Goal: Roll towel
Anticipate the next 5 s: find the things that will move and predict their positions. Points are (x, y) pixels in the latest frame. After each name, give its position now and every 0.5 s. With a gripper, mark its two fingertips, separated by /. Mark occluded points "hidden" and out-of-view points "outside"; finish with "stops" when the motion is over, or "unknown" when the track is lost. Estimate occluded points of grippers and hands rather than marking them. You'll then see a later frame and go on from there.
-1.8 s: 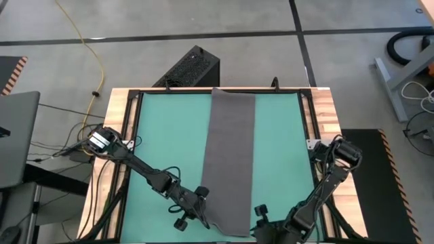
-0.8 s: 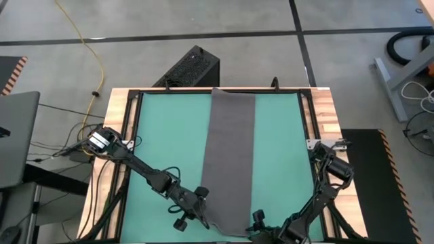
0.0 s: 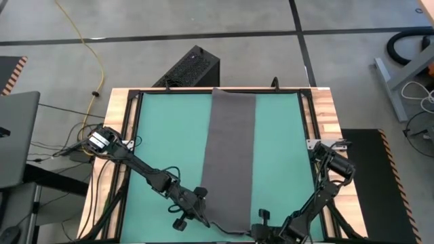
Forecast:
grey towel: (230, 163) (228, 161) (227, 162) (226, 162) (225, 161) (224, 161) (224, 161) (224, 161) (224, 163) (223, 163) (222, 166)
robot's left gripper: (202, 221)/(202, 221) (195, 225)/(195, 225) (194, 226)/(194, 226) (191, 226)/(191, 226) (189, 220)/(188, 223) (191, 222)/(189, 226) (198, 223)/(190, 232) (195, 225)/(187, 235) (194, 220)/(187, 230) (189, 225)/(189, 226) (183, 229)/(183, 229)
robot's right gripper: (247, 235)/(247, 235) (242, 232)/(242, 232) (241, 233)/(241, 233) (238, 231)/(238, 231) (238, 227)/(238, 227) (237, 227)/(238, 226) (238, 227)/(238, 226) (238, 227)/(238, 227) (238, 227)/(238, 227) (238, 227)/(238, 227) (232, 242)/(233, 241)

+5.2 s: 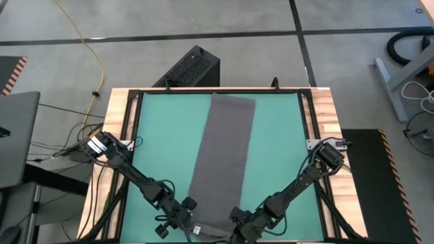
robot's left gripper: (183, 230)/(183, 230) (181, 233)/(181, 233) (180, 219)/(178, 222) (196, 228)/(195, 230) (202, 237)/(202, 237) (202, 223)/(202, 223) (201, 221)/(201, 221) (201, 219)/(201, 219) (201, 219)/(201, 219) (200, 220)/(200, 220) (195, 219)/(191, 223)
robot's right gripper: (230, 240)/(230, 239) (232, 226)/(233, 226) (235, 223)/(235, 222) (235, 223)/(236, 222) (235, 222)/(235, 221) (235, 222)/(235, 221) (235, 224)/(237, 221) (232, 236)/(232, 229) (232, 238)/(232, 226) (232, 235)/(233, 224) (235, 231)/(235, 230)

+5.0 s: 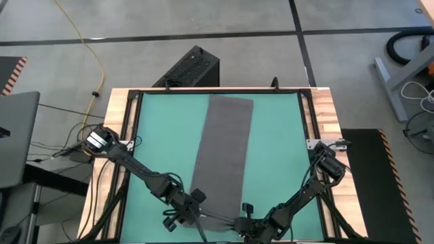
robot's left gripper: (195, 219)/(191, 223) (186, 232)/(184, 234) (192, 228)/(186, 235) (191, 219)/(185, 225) (189, 215)/(183, 221) (182, 224)/(181, 224) (176, 228)/(176, 228) (174, 225)/(171, 228) (174, 221)/(170, 224) (188, 220)/(184, 228) (193, 222)/(189, 233)

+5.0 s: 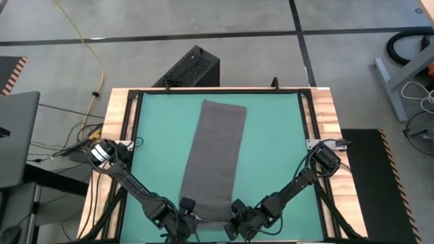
robot's left gripper: (193, 222)/(189, 233) (188, 221)/(187, 226) (178, 228)/(178, 228) (178, 224)/(178, 225) (175, 215)/(173, 218) (183, 217)/(180, 221) (186, 206)/(185, 210) (192, 216)/(189, 221) (191, 209)/(187, 219) (188, 213)/(185, 221) (182, 222)/(182, 222)
robot's right gripper: (229, 227)/(229, 226) (228, 228)/(228, 228) (222, 234)/(222, 234) (224, 225)/(224, 225) stops

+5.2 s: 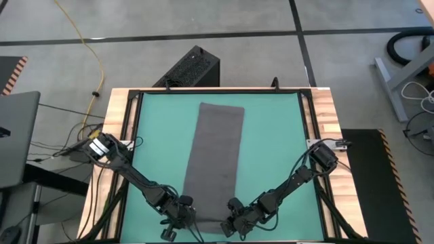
robot's left gripper: (181, 225)/(181, 225) (181, 224)/(181, 224) (183, 221)/(183, 221) (180, 224)/(180, 224) (180, 224)/(180, 224) (181, 223)/(180, 225) (176, 223)/(175, 226) (176, 209)/(175, 213) (189, 227)/(188, 229) (189, 220)/(189, 220) (189, 215)/(189, 215)
robot's right gripper: (226, 228)/(227, 228) (225, 227)/(229, 224) (222, 235)/(222, 228) (222, 237)/(221, 228) (222, 234)/(221, 223) (222, 229)/(222, 227) (225, 229)/(225, 228) (225, 226)/(225, 225) stops

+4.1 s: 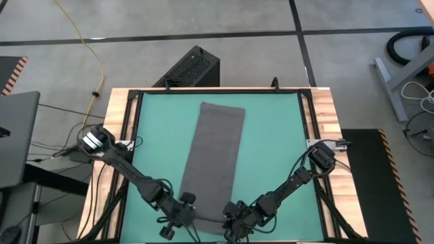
robot's left gripper: (188, 225)/(188, 226) (189, 219)/(189, 219) (189, 214)/(189, 214) (191, 212)/(191, 212) (190, 212)/(190, 212) (188, 217)/(187, 218) (188, 218)/(185, 222) (185, 218)/(179, 226) (183, 217)/(176, 227) (181, 214)/(176, 223) (174, 224)/(174, 225)
robot's right gripper: (224, 225)/(225, 224) (224, 225)/(225, 224) (222, 224)/(225, 218) (222, 232)/(222, 222) (224, 233)/(223, 222) (223, 230)/(224, 224) (222, 231)/(222, 229) (220, 230)/(220, 228) (220, 230)/(221, 228) (221, 231)/(221, 229) (221, 234)/(221, 233)

